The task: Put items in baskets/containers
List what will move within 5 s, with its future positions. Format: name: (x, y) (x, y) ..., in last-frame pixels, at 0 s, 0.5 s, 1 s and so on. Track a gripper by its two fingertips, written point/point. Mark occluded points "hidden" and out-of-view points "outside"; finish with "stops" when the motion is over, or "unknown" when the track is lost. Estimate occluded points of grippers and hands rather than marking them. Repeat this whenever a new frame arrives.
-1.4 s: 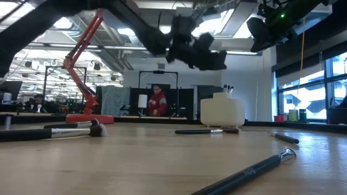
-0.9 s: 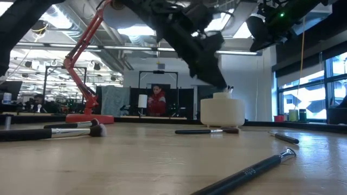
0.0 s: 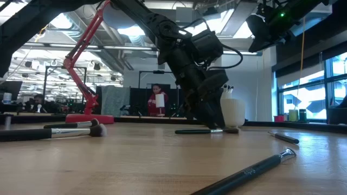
slim black brush with brown bristles: (207, 132) (209, 108) (211, 84) (221, 60) (222, 82) (224, 100) stops
black makeup brush with rounded bristles: (72, 125) (72, 125) (72, 125) (72, 125) (72, 125) (72, 125) (72, 125) (72, 125) (72, 125) (72, 125) (83, 122)
robot's left gripper: (214, 130)/(222, 127) (221, 133)/(226, 133) (223, 117)/(223, 117) (229, 44)/(229, 44) (227, 60)/(227, 60) (224, 65)/(227, 65) (230, 72)/(235, 72) (156, 96)/(158, 99) (100, 113)/(102, 118) (94, 113)/(102, 117) (91, 125)/(96, 127)
robot's right gripper: (250, 51)/(251, 51) (249, 51)/(251, 51) (249, 51)/(251, 51) (263, 42)/(265, 42) (270, 39)/(272, 39) (268, 39)/(270, 40) (268, 39)/(270, 39) (264, 38)/(265, 38) (259, 40)/(260, 41) stops

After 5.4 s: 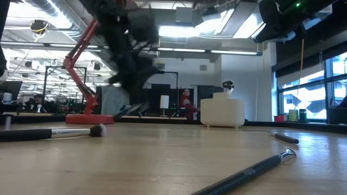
black makeup brush with rounded bristles: (131, 109) (176, 90) (221, 70) (222, 84) (223, 98) stops
robot's left gripper: (142, 106)/(143, 106) (199, 34)/(199, 34) (221, 54)/(221, 54) (219, 62)/(219, 62) (216, 66)/(221, 66) (190, 75)/(194, 74) (130, 102)/(135, 100) (107, 120)/(110, 123) (98, 126)/(98, 127) (101, 124)/(104, 127) (103, 125)/(107, 130)
robot's right gripper: (257, 39)/(258, 40) (256, 38)/(258, 39) (253, 39)/(255, 40) (253, 39)/(254, 39) (253, 39)/(254, 40) (253, 40)/(254, 41) (251, 40)/(253, 41) (251, 40)/(253, 41) (247, 42)/(249, 43) stops

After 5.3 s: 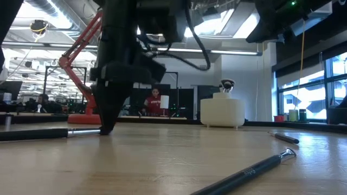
thick black brush with white-tipped bristles: (55, 133) (68, 121) (193, 73) (218, 68) (219, 69) (219, 75) (221, 96) hidden hidden hidden hidden
black brush with flared silver ferrule: (244, 175) (244, 175) (244, 175) (244, 175) (244, 175) (244, 175) (244, 175) (244, 175) (244, 175) (244, 175) (216, 166)
robot's left gripper: (105, 128)/(107, 130) (113, 124)/(113, 124) (210, 58)/(210, 58) (222, 51)/(222, 51) (221, 56)/(222, 56) (222, 59)/(223, 59) (217, 66)/(221, 67) (223, 77)/(229, 73) (254, 125)/(267, 118) (274, 153)/(294, 152) (270, 163)/(282, 163)
robot's right gripper: (247, 40)/(248, 41) (247, 40)/(248, 41) (252, 41)/(254, 42) (268, 45)/(270, 45) (269, 45)/(271, 46) (269, 46)/(271, 46) (268, 45)/(270, 46) (265, 46)/(267, 47) (261, 49)/(263, 50) (262, 58)/(263, 60) (264, 52)/(265, 53)

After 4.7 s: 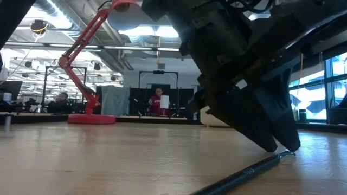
black brush with flared silver ferrule: (244, 175) (203, 161) (200, 144) (220, 72) (219, 72) (224, 84) (223, 95) (222, 102) hidden hidden hidden
fine-tipped black makeup brush: hidden (284, 138) (284, 138) (284, 138) (284, 138) (284, 138) (284, 138) (284, 137) (283, 137) (282, 136) (257, 111)
robot's left gripper: (267, 158)/(286, 158) (272, 164)/(279, 165) (261, 138)/(262, 139) (237, 54)/(237, 54) (226, 58)/(226, 58) (228, 67)/(229, 67) (234, 69)/(239, 68) (259, 75)/(270, 73) (256, 122)/(270, 119) (262, 138)/(276, 138) (265, 141)/(266, 141)
robot's right gripper: (262, 56)/(264, 57) (264, 51)/(266, 53) (264, 51)/(266, 53) (270, 56)/(272, 57) (279, 56)/(281, 56) (283, 48)/(284, 49) (284, 47)/(285, 48) (281, 45)/(283, 46) stops

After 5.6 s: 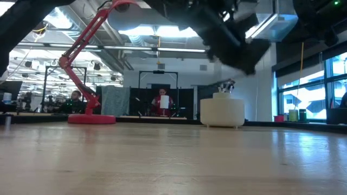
fine-tipped black makeup brush: (227, 81) (224, 62) (223, 77) (222, 94) (221, 101) (221, 101) (221, 101) hidden (221, 101) stops
robot's left gripper: (253, 76)/(253, 76) (240, 42)/(240, 42) (234, 56)/(234, 56) (234, 62)/(235, 62) (246, 59)/(250, 57) (257, 76)/(264, 75) (243, 88)/(250, 90) (205, 113)/(208, 115) (161, 82)/(163, 81) (152, 62)/(154, 61) (152, 61)/(154, 61)
robot's right gripper: (280, 45)/(281, 45) (280, 45)/(281, 45) (280, 45)/(281, 45) (280, 44)/(281, 45) (280, 44)/(281, 45) (280, 49)/(281, 50) (308, 102)/(309, 103) (340, 120)/(342, 121) outside outside outside

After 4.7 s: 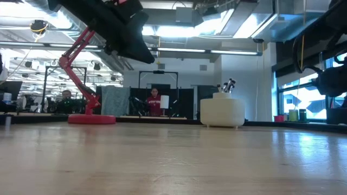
thin black makeup brush: hidden hidden hidden (257, 86) (245, 89) (233, 93) (221, 96) (222, 99) stops
robot's left gripper: (152, 62)/(154, 62) (152, 61)/(154, 61) (152, 61)/(154, 61) (151, 58)/(153, 58) (151, 60)/(153, 60) (151, 60)/(153, 60) (149, 54)/(151, 54) (134, 45)/(135, 44) (108, 25)/(108, 24) (101, 29)/(100, 28) (95, 32)/(95, 31)
robot's right gripper: outside outside (306, 96)/(306, 96) (246, 64)/(246, 64) (221, 31)/(221, 31) (215, 58)/(216, 58) (216, 59)/(222, 60) (223, 33)/(223, 38) (257, 2)/(256, 3) (288, 0)/(288, 0) (296, 11)/(296, 11)

